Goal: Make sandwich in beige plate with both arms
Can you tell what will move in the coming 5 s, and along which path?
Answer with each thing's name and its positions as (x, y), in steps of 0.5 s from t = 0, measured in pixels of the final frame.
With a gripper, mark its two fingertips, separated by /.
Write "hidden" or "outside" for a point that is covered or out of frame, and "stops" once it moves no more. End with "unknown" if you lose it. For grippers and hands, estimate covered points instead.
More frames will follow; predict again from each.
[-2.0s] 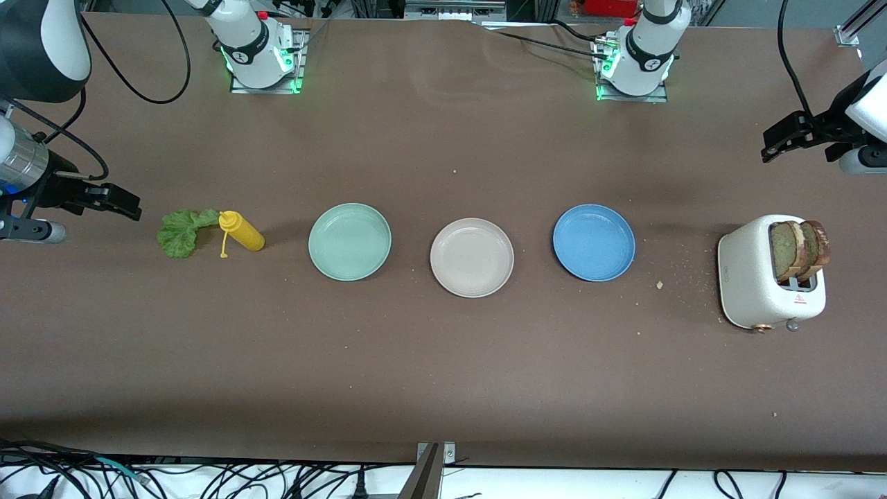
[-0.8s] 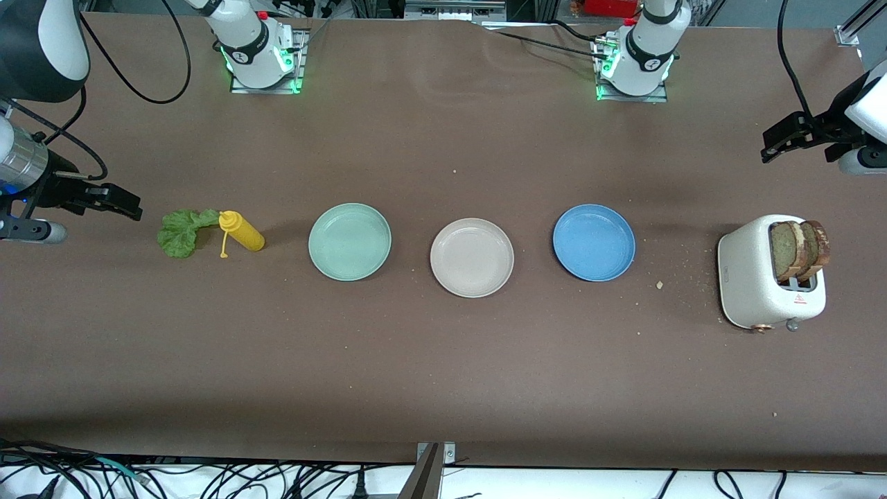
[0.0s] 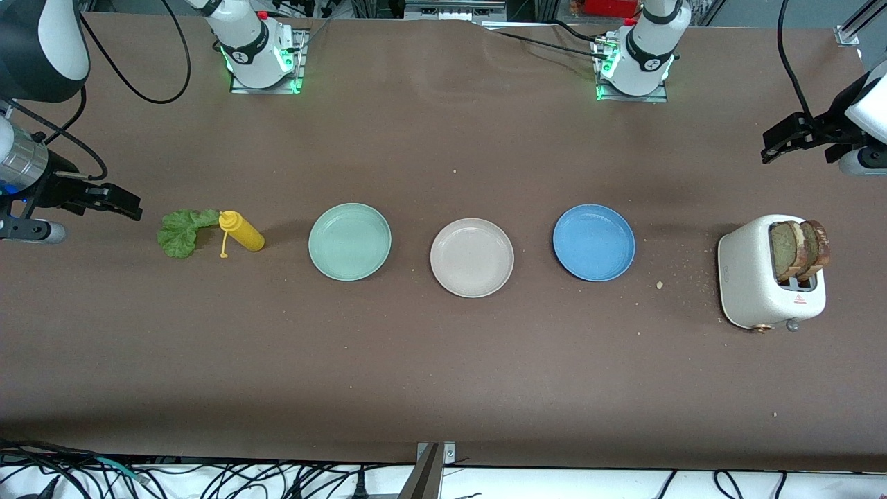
robot's left gripper: (766, 157)/(825, 156) (765, 159)/(823, 159) (764, 160)/(823, 159) (764, 161)/(822, 160) (763, 164)/(821, 164) (774, 171)/(831, 168) (772, 216)/(823, 216) (769, 243)/(816, 246) (777, 243)/(822, 248) (780, 244)/(825, 249) (771, 247)/(816, 251)

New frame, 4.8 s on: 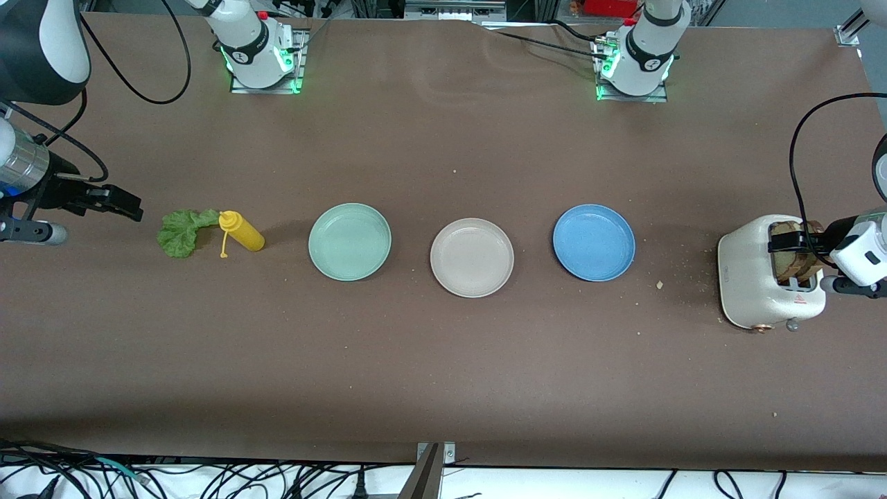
bread slice: (787, 251) (787, 251) (787, 251) (787, 251) (787, 251) (790, 251) (797, 250) (811, 242) (721, 237) (632, 232) (543, 227)
robot's left gripper: (771, 247)/(816, 251) (767, 248)/(811, 251) (764, 250)/(807, 252) (769, 242)/(807, 244) (777, 238)/(802, 238) (786, 239)/(790, 239) (804, 239)/(808, 239) (828, 222)/(832, 222) (755, 216)/(758, 217) (645, 221)/(647, 223) (564, 221)/(566, 222)
robot's right gripper: (86, 211)/(137, 216) (86, 211)/(137, 216) (80, 212)/(131, 215) (85, 223)/(126, 213) (119, 230)/(149, 207) (152, 239)/(173, 207) (170, 251)/(182, 213) (192, 244)/(198, 206) (212, 246)/(218, 209) (225, 242)/(231, 206) (237, 245)/(245, 211)

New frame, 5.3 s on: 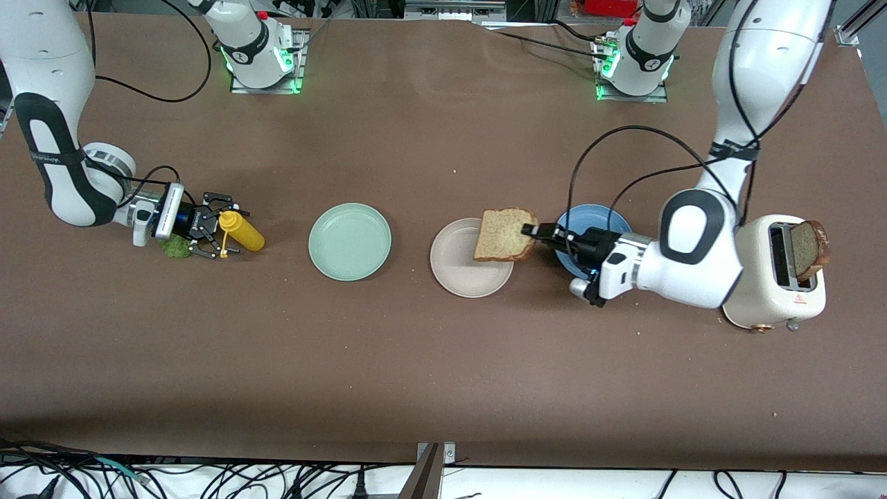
bread slice: (504, 234) (478, 243) (464, 250) (467, 251) (470, 253) (474, 257) stops
yellow mustard bottle: (241, 230) (240, 232) (229, 254) (234, 270) (248, 275) (267, 275) (297, 272) (329, 261) (366, 251) (392, 242) (401, 237)
robot's left gripper: (521, 228)/(523, 229) (492, 236)/(494, 237) (479, 240)/(481, 241) (483, 241)/(485, 242) (486, 247)/(498, 256) (501, 252)/(518, 263) (558, 261)/(585, 269) (639, 259)/(675, 266) (683, 263)/(725, 271) (690, 254)/(734, 262) (701, 240)/(746, 247)
robot's right gripper: (241, 249)/(250, 215) (252, 251)/(259, 226) (242, 262)/(245, 255) (247, 281)/(250, 274) (248, 284)/(250, 277) (263, 282)/(265, 274) (282, 277)/(284, 270) (318, 268)/(321, 261) (356, 258)/(358, 252) (376, 247)/(378, 241) (384, 242)/(386, 237)

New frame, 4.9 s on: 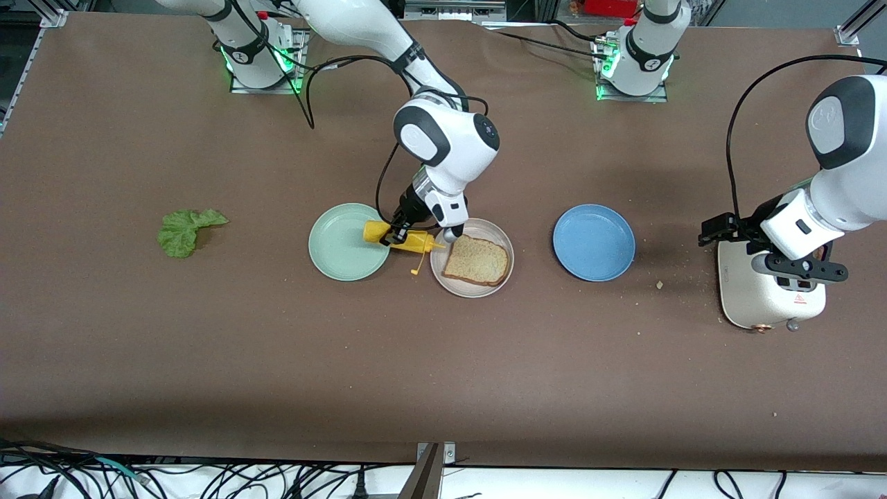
yellow mustard bottle: (401, 237) (406, 237) (397, 242) (387, 247) (339, 254) (292, 260) (273, 264) (259, 266) (246, 267) (253, 243) (257, 228)
robot's right gripper: (383, 242)/(385, 237) (388, 242)/(390, 237) (389, 244)/(391, 240) (370, 251)/(372, 245) (326, 260)/(330, 253) (271, 263)/(275, 255) (253, 264)/(257, 256) (240, 270)/(244, 262) (254, 269)/(257, 262) (262, 249)/(265, 242) (272, 236)/(274, 229)

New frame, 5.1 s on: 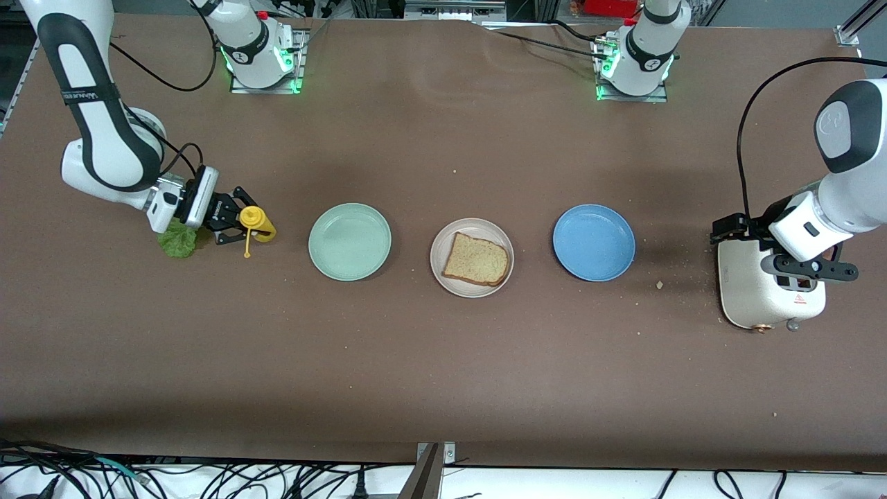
robot's left gripper: (713, 239)/(758, 245) (713, 239)/(759, 245) (713, 239)/(759, 245) (716, 239)/(762, 245) (718, 239)/(764, 245) (721, 240)/(767, 245) (721, 240)/(767, 245) (733, 240)/(781, 244) (751, 241)/(799, 243) stops
robot's right gripper: (269, 232)/(271, 225) (264, 223)/(266, 216) (270, 222)/(272, 216) (264, 230)/(271, 207) (235, 234)/(245, 207) (190, 239)/(202, 211) (148, 243)/(172, 213) (140, 231)/(175, 221) (162, 228)/(196, 227) (181, 226)/(213, 225) (192, 223)/(206, 223)

